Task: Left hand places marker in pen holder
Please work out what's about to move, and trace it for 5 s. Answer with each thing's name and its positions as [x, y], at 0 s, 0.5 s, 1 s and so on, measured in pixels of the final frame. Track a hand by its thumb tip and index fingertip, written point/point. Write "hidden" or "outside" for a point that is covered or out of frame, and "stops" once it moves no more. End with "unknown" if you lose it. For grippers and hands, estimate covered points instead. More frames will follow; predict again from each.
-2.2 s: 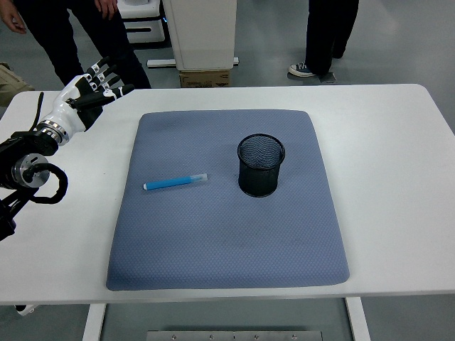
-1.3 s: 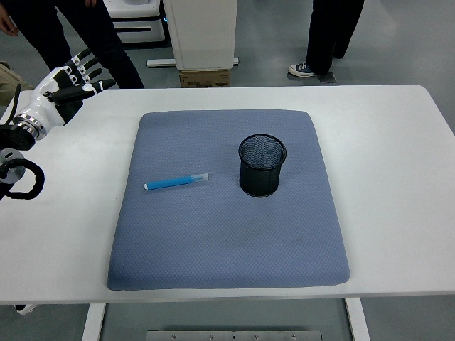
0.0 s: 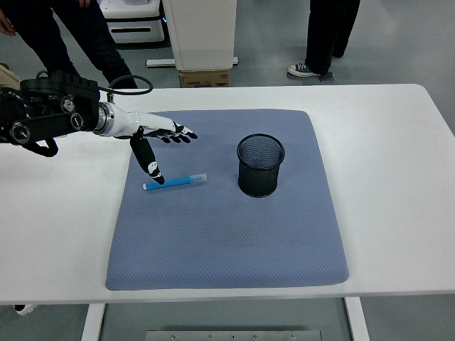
five-fingered robot hand: [163, 183]/[197, 137] [153, 198]/[192, 158] [161, 199]/[202, 160] [161, 201]/[202, 164] [163, 205]/[203, 169] [169, 210]/[209, 174] [173, 212]/[214, 176] [170, 211]/[212, 176] [163, 210]/[206, 176] [161, 209]/[199, 178] [167, 205]/[194, 187]

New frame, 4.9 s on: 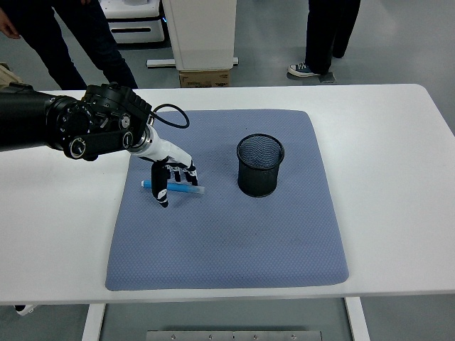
five-fingered robot hand: [166, 207]/[196, 185] [171, 205]/[195, 191] [175, 205]/[196, 194] [175, 201]/[192, 194] [173, 200]/[187, 196] [171, 201]/[185, 197] [171, 197]/[185, 192] [173, 188]/[181, 191] [172, 190]/[183, 192] [171, 192]/[184, 190] [169, 194]/[183, 190]

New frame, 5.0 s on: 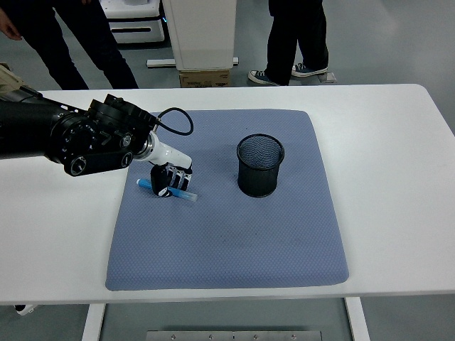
blue marker: [166, 190] [166, 189] [168, 183] [177, 163] [200, 149] [218, 133] [251, 127] [273, 132] [281, 130] [275, 137] [253, 168]
five-fingered robot hand: [169, 194]/[183, 190] [167, 194]/[181, 191] [171, 188]/[183, 184] [180, 168]/[192, 163] [203, 154]/[215, 147] [222, 138]/[234, 130] [254, 131]/[265, 121] [277, 135]/[286, 123] [285, 130]/[293, 115] [286, 127]/[293, 100] [265, 118]/[265, 61]

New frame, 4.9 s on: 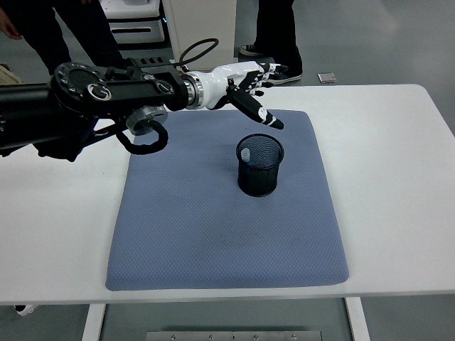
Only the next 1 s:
blue marker: [250, 169] [265, 163] [262, 164]
five-fingered robot hand: [283, 127]/[287, 68] [199, 85]/[182, 36] [139, 88]/[120, 60]

